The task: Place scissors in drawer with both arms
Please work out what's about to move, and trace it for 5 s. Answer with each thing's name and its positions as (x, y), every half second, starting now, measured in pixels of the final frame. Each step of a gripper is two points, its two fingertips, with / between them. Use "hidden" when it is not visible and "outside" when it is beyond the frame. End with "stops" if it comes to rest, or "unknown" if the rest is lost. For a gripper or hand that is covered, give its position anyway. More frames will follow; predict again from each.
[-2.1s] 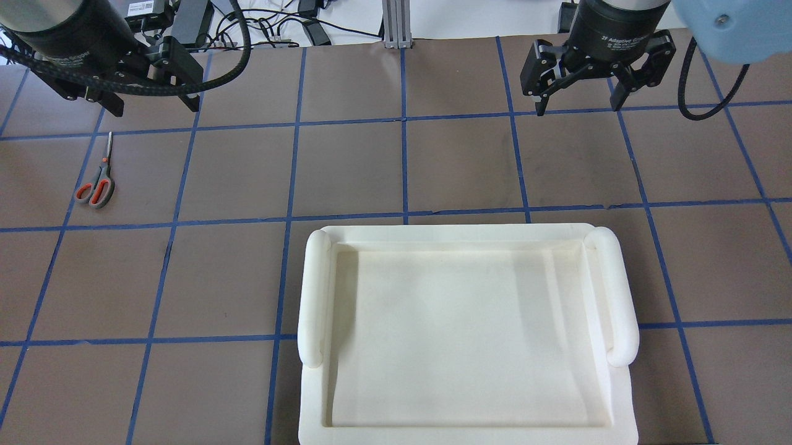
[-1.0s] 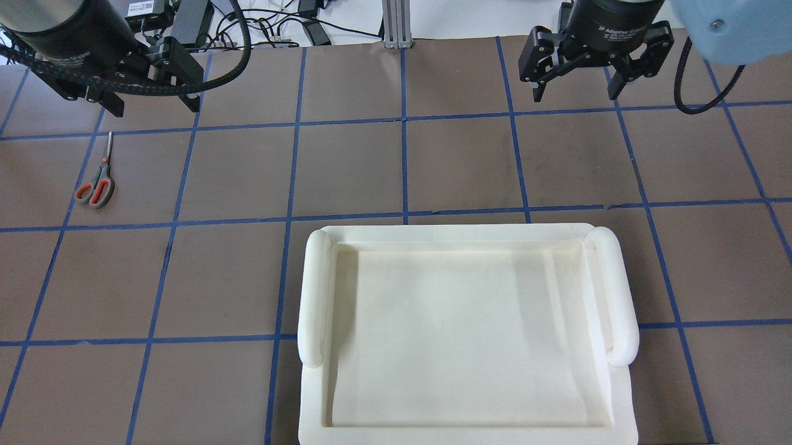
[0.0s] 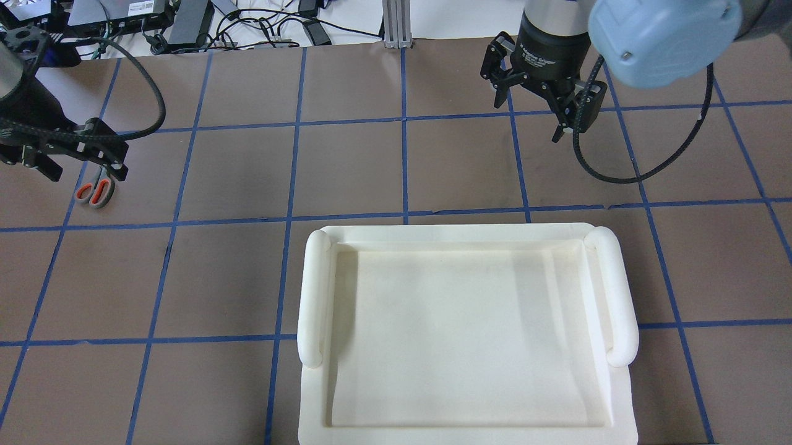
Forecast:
orange-handled scissors: (99, 178) (99, 178) (99, 178) (99, 178) (99, 178) (99, 178) (99, 178) (99, 178) (96, 174) (90, 164) (84, 154)
robot's left gripper: (64, 176)/(125, 175) (44, 189)/(97, 182) (60, 162)/(106, 156) (87, 165)/(127, 160) (84, 173)/(123, 167) (86, 174)/(124, 169) (87, 174)/(121, 172) (93, 173)/(123, 171) (97, 171)/(118, 170) (101, 170)/(113, 170) (91, 160)/(104, 160)
robot's right gripper: (505, 104)/(558, 135) (459, 138)/(497, 174) (439, 166)/(464, 203) (429, 184)/(446, 221) (430, 199)/(445, 234) (434, 209)/(448, 242) (435, 215)/(449, 248) (434, 218)/(448, 251) stops

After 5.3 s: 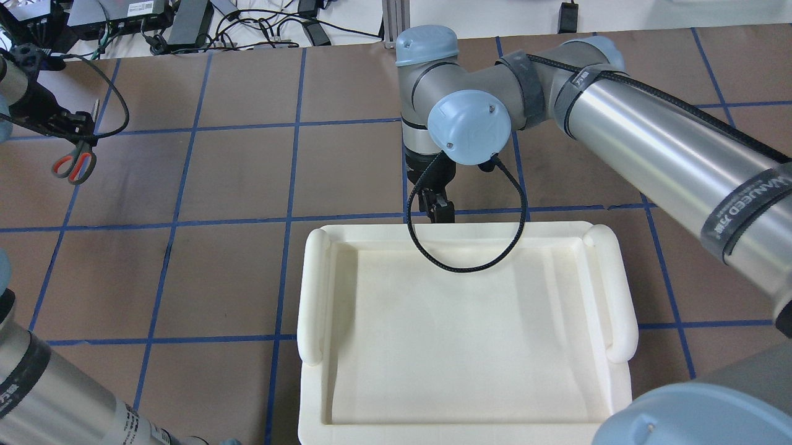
orange-handled scissors: (80, 148) (53, 122) (62, 109) (141, 114) (183, 134) (193, 139) (202, 139) (217, 138) (226, 143) (234, 146) (274, 153)
wooden drawer with white handle: hidden (442, 282) (442, 273) (442, 261) (443, 251) (444, 243) (444, 235) (444, 228) (444, 224) (443, 221) (443, 217)
robot's left gripper: (82, 142)/(96, 142) (66, 110)/(80, 116) (75, 94)/(85, 108) (157, 100)/(163, 117) (206, 130)/(208, 148) (210, 132)/(211, 150) (218, 133)/(218, 151) (237, 134)/(237, 151) (243, 138)/(243, 155) (246, 141)/(247, 157) (287, 148)/(287, 165)
robot's right gripper: (428, 212)/(442, 245) (424, 199)/(440, 233) (422, 190)/(439, 224) (422, 180)/(438, 213) (423, 171)/(439, 204) (429, 162)/(446, 194) (429, 155)/(446, 187) (428, 148)/(446, 179) (425, 146)/(446, 177) (422, 143)/(444, 173) (421, 141)/(444, 170)

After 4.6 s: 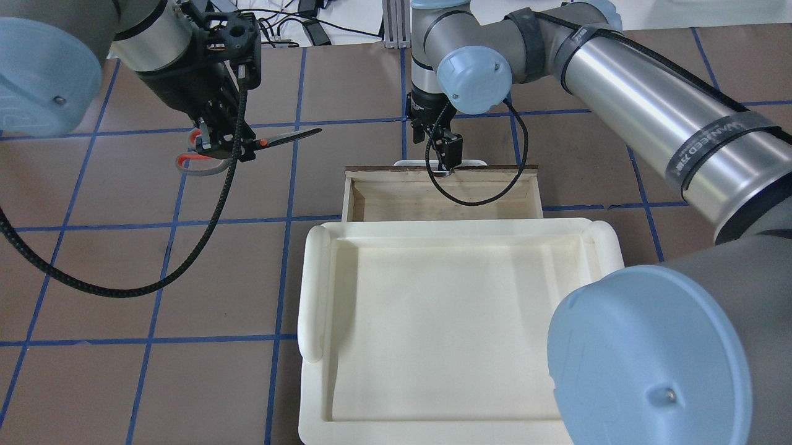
orange-handled scissors: (235, 147) (281, 154) (303, 156) (348, 166) (400, 181) (426, 197) (439, 211) (445, 218) (445, 222) (443, 228) (443, 230)
robot's left gripper: (251, 142)/(251, 159) (296, 148)/(296, 165) (322, 153)/(322, 170) (360, 160)/(361, 177) (408, 176)/(409, 192) (433, 193)/(434, 209) (442, 207)/(444, 222) (447, 214)/(449, 230) (447, 213)/(450, 239) (444, 193)/(451, 239) (389, 133)/(409, 179)
robot's right gripper: (422, 143)/(444, 173) (422, 139)/(444, 169) (424, 127)/(448, 159) (454, 97)/(491, 127) (484, 80)/(536, 97) (504, 68)/(565, 72) (508, 74)/(570, 73) (508, 71)/(571, 69) (507, 78)/(570, 77) stops

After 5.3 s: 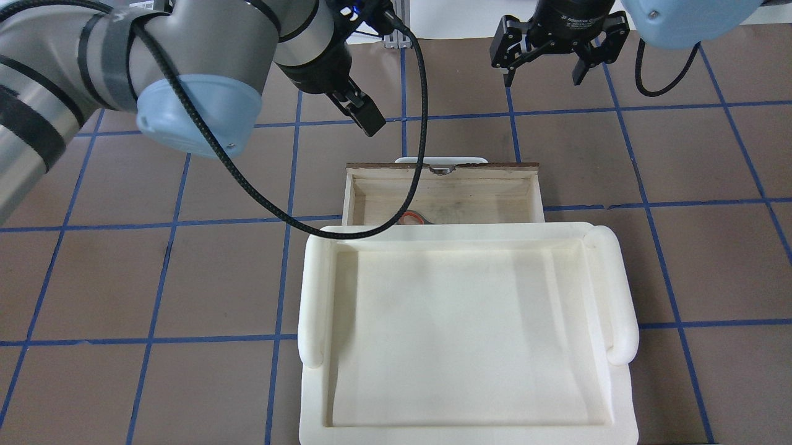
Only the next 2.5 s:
robot's left gripper: (331, 92)/(371, 129) (230, 72)/(296, 80) (185, 137)/(254, 126) (194, 131)/(262, 118) (192, 134)/(260, 128) (193, 135)/(260, 130)
robot's right gripper: (509, 81)/(573, 79) (510, 83)/(573, 81) (511, 92)/(574, 90) (513, 97)/(576, 95) (517, 100)/(582, 98) (521, 105)/(588, 102)

